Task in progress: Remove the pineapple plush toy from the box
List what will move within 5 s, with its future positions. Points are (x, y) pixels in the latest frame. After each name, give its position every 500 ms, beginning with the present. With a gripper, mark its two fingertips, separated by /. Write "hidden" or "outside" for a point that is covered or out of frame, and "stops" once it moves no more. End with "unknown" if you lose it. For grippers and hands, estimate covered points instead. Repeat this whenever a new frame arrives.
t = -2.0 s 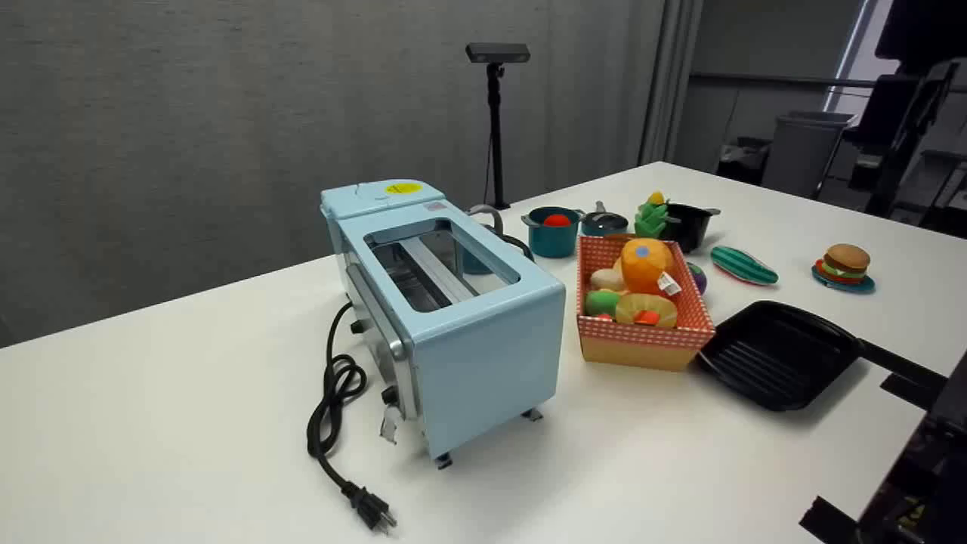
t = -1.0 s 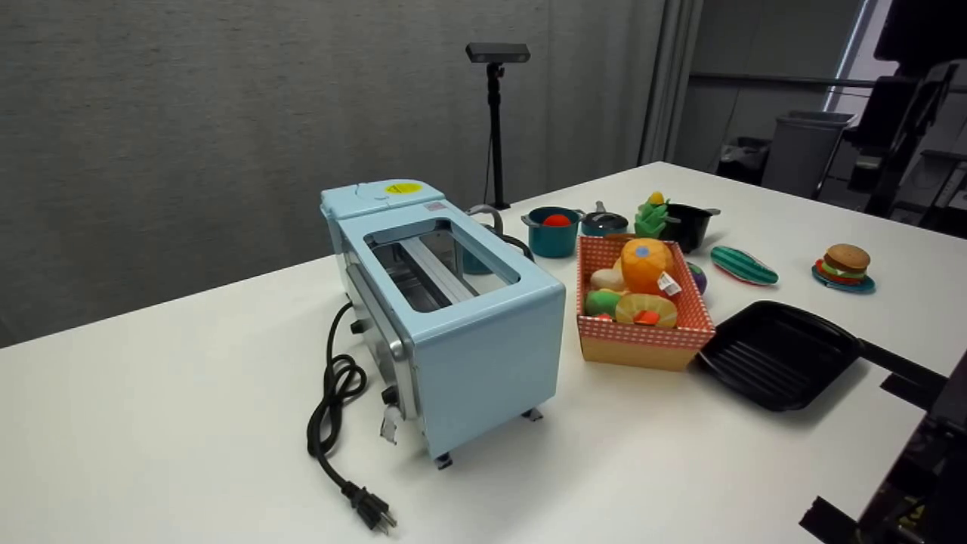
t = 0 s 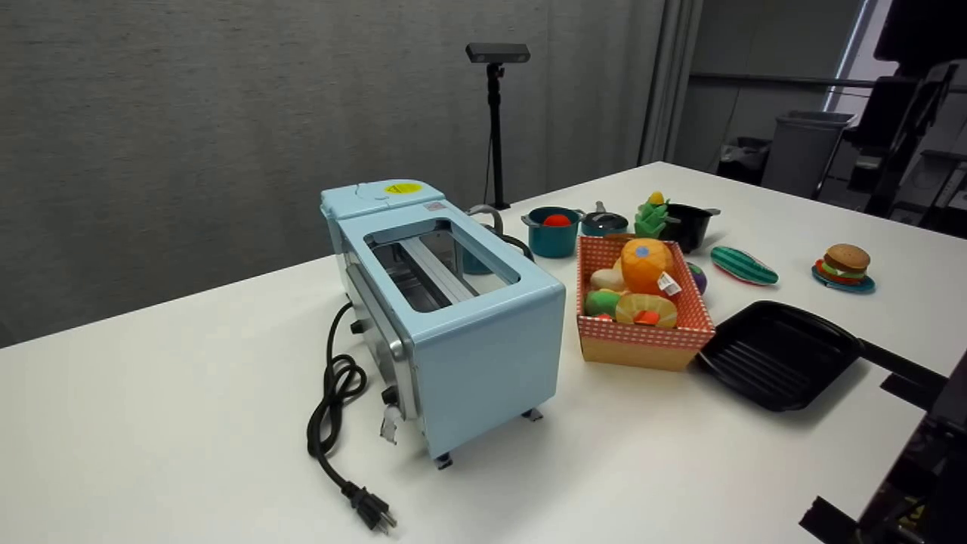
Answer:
gripper: (891, 170)/(862, 190) (886, 172)/(857, 192) (836, 160)/(805, 178) (770, 149)/(736, 163) (742, 143)/(705, 155) (720, 153)/(684, 166) (703, 175)/(670, 190) (696, 189)/(664, 207) (692, 205)/(664, 226) (690, 212)/(671, 237) (683, 208)/(668, 235)

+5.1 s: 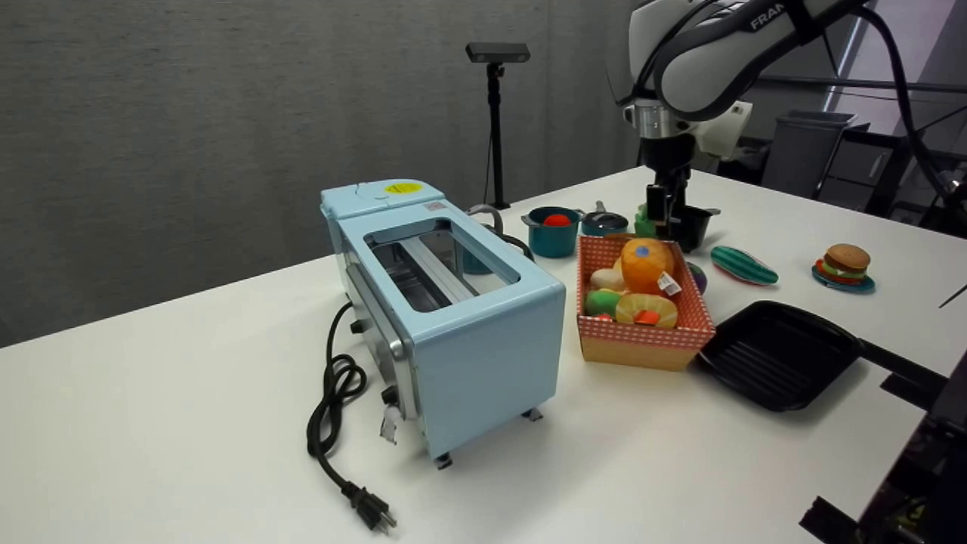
pineapple plush toy: (647, 255) (647, 255) (646, 254) (645, 254) (647, 255) (651, 256) (659, 254) (667, 252) (671, 251) (674, 238) (669, 186)
gripper: (679, 207)/(665, 233) (650, 200)/(638, 224) (640, 204)/(635, 213) (646, 196)/(635, 214) (650, 195)/(635, 221) (664, 211)/(648, 236) (678, 217)/(660, 243) (680, 230)/(671, 241) (680, 233)/(680, 233) (672, 205)/(672, 205) (673, 146)/(673, 146)

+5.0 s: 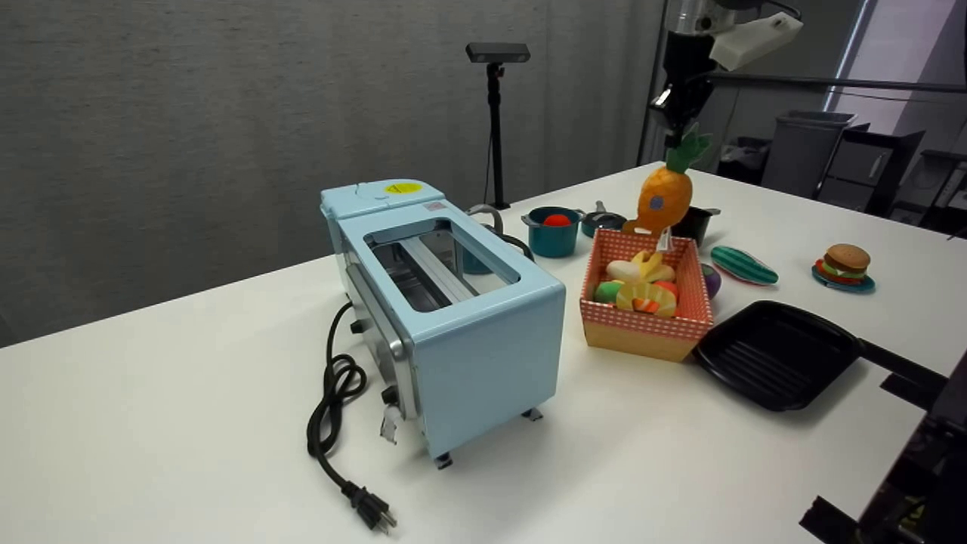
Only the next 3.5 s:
pineapple plush toy: (669, 186) (680, 177) (695, 160) (699, 157) (704, 154) (700, 180) (699, 230) (707, 241)
gripper: (673, 146)/(673, 146) (687, 137)/(687, 137) (702, 122)/(701, 122) (702, 119)/(702, 119) (710, 116)/(692, 120) (717, 109)/(679, 118) stops

